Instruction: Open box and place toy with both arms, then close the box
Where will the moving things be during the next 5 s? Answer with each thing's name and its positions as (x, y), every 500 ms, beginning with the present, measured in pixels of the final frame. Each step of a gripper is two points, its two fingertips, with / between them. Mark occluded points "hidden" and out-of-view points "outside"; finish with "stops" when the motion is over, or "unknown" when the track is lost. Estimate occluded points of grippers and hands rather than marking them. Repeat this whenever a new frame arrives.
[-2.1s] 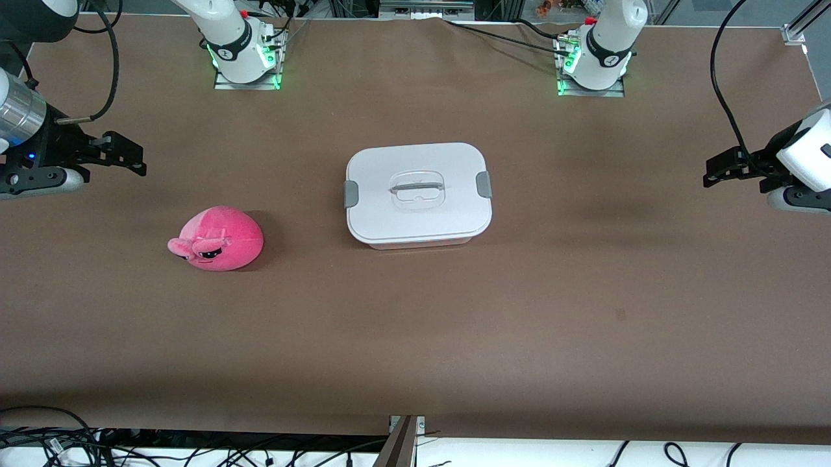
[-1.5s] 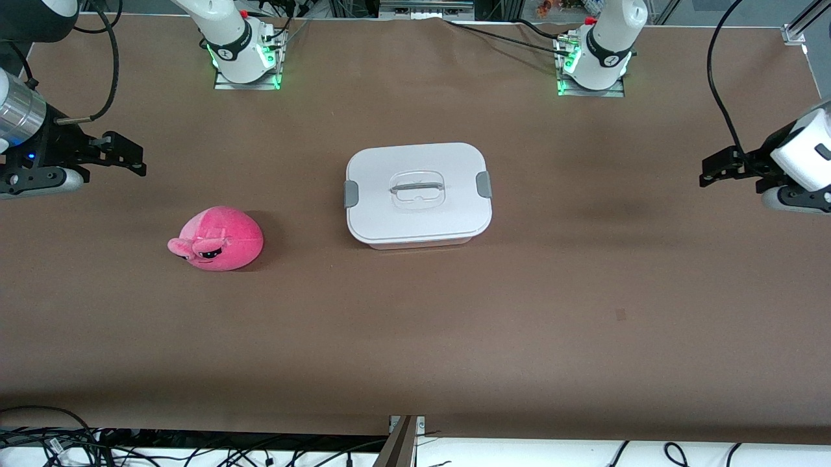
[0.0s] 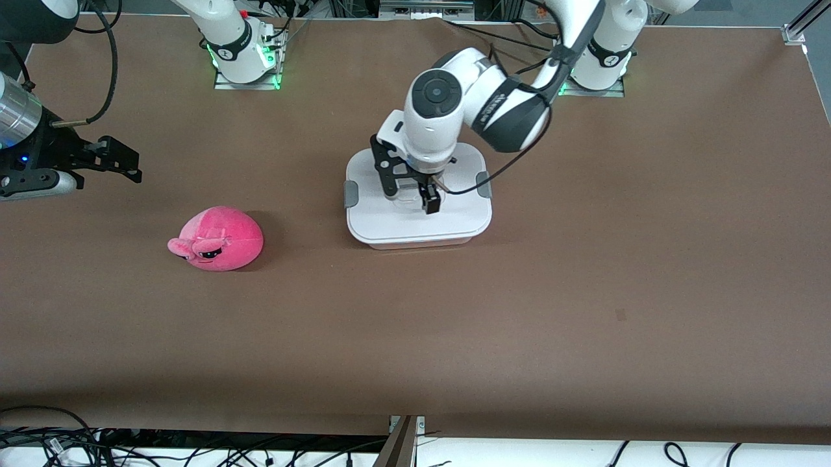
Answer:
white box lid with handle: (418, 192) (418, 192) (418, 190) (429, 189) (472, 200) (617, 250) (700, 251) (712, 246) stops
pink plush toy: (218, 239) (218, 239) (218, 239) (218, 239) (218, 239) (218, 238) (219, 237) (224, 237) (298, 212) (353, 196) (381, 192)
robot's left gripper: (416, 167)/(428, 203) (410, 169)/(416, 202) (419, 179)/(421, 187) (423, 174)/(424, 176) (467, 184)/(468, 187) (632, 238)/(634, 242) (719, 236)/(720, 239) (730, 232)/(731, 236) stops
robot's right gripper: (85, 185)/(138, 179) (85, 187)/(138, 181) (97, 198)/(147, 193) (140, 221)/(186, 214) (173, 225)/(212, 218) (185, 227)/(221, 222) (198, 226)/(211, 224) (199, 225)/(203, 224) (277, 199)/(279, 197) (353, 161)/(355, 158) (374, 174)/(375, 171)

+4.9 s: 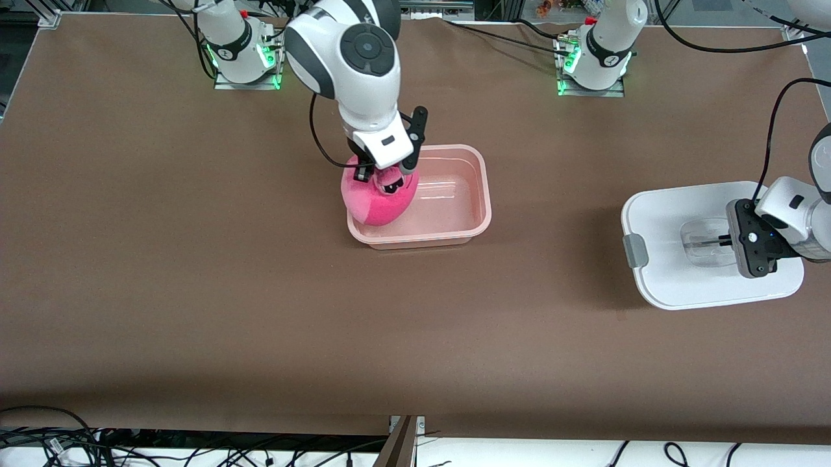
white box lid with handle: (713, 245) (713, 245) (713, 245) (713, 245) (713, 245) (648, 234) (562, 220) (476, 205) (442, 199) (422, 195) (418, 192)
pink plush toy: (379, 191) (386, 198) (393, 206) (406, 208) (414, 208) (415, 208) (415, 208) (415, 208) hidden hidden hidden
robot's left gripper: (727, 232)/(728, 236) (727, 232)/(728, 236) (726, 232)/(727, 236) (725, 233)/(726, 236) (725, 233)/(726, 236) (711, 234)/(712, 238) (600, 226)/(600, 229) (481, 196)/(482, 199) (427, 179)/(427, 182) (422, 183)/(422, 186) (421, 183)/(421, 186)
robot's right gripper: (369, 170)/(369, 167) (378, 182)/(378, 179) (386, 195)/(386, 192) (403, 208)/(405, 195) (418, 214)/(426, 182) (373, 217)/(394, 183) (248, 219)/(286, 187) (147, 172)/(197, 153) (123, 125)/(175, 114) (107, 131)/(162, 123) (100, 141)/(155, 134)

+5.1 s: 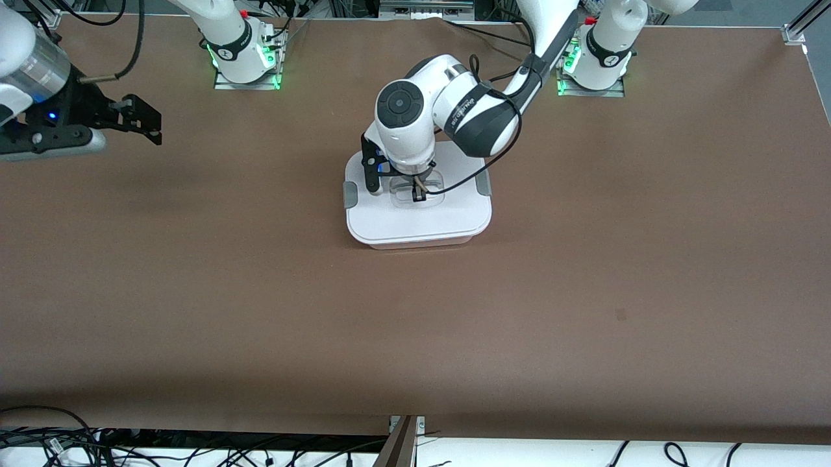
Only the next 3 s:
robot's left gripper: (420, 182)/(420, 184) (420, 182)/(421, 185) (422, 174)/(427, 197) (458, 198)/(477, 235) (584, 260)/(622, 291) (688, 248)/(742, 260) (717, 175)/(770, 174)

